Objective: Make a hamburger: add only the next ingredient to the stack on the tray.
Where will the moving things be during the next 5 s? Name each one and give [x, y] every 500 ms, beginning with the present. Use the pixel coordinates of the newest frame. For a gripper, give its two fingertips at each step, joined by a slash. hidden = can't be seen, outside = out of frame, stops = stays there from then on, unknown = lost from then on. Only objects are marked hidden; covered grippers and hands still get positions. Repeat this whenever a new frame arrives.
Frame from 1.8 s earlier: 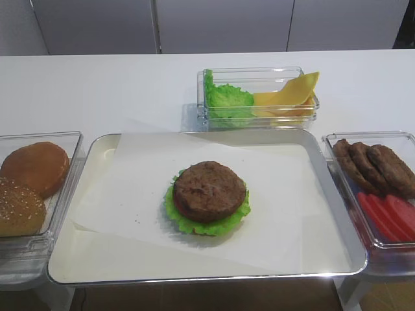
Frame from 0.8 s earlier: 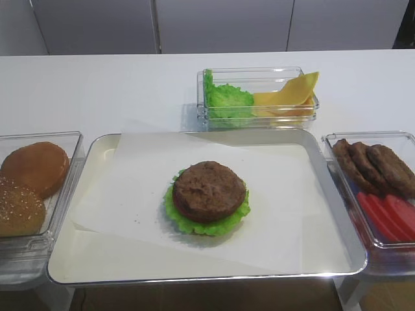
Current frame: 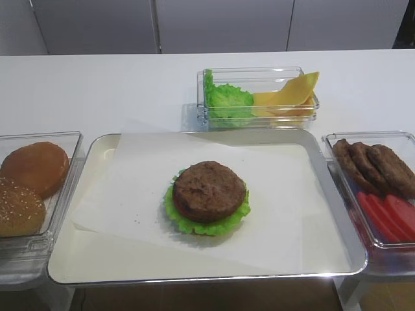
sesame top bun: hidden hidden hidden hidden hidden hidden hidden hidden [44, 115] [118, 138] [157, 147]
robot's left gripper: outside outside outside outside outside outside outside outside [10, 76]/[18, 69] [101, 122]/[108, 114] [127, 126]/[133, 117]

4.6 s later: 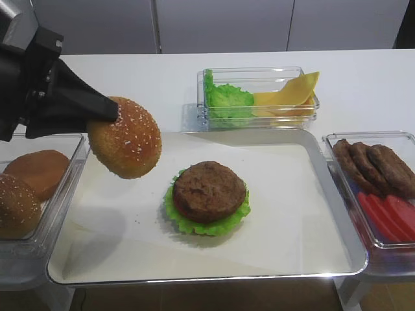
sesame top bun: [124, 137] [161, 148] [195, 156] [211, 166] [214, 170] [212, 173] [210, 176] [205, 180] [200, 183] stops
burger stack with patty and lettuce: [207, 198] [207, 198] [207, 198] [207, 198] [207, 198] [207, 198] [207, 198] [206, 199] [202, 200] [198, 200] [198, 200]
robot's left gripper: [104, 121]/[111, 112] [135, 127]/[141, 118] [179, 138]/[184, 128] [192, 155]/[197, 146] [195, 159]/[200, 150] [194, 162]/[199, 153] [190, 167]/[201, 148] [181, 173]/[200, 146] [170, 176]/[193, 153] [163, 170]/[188, 148] [128, 153]/[159, 143]

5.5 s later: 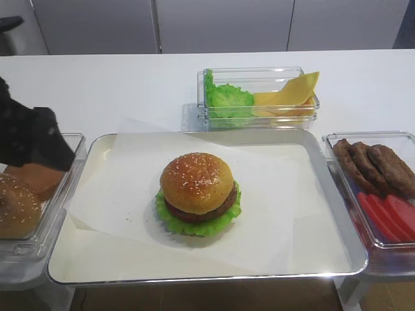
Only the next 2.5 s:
robot's left gripper: [26, 154]/[64, 157] outside outside stops

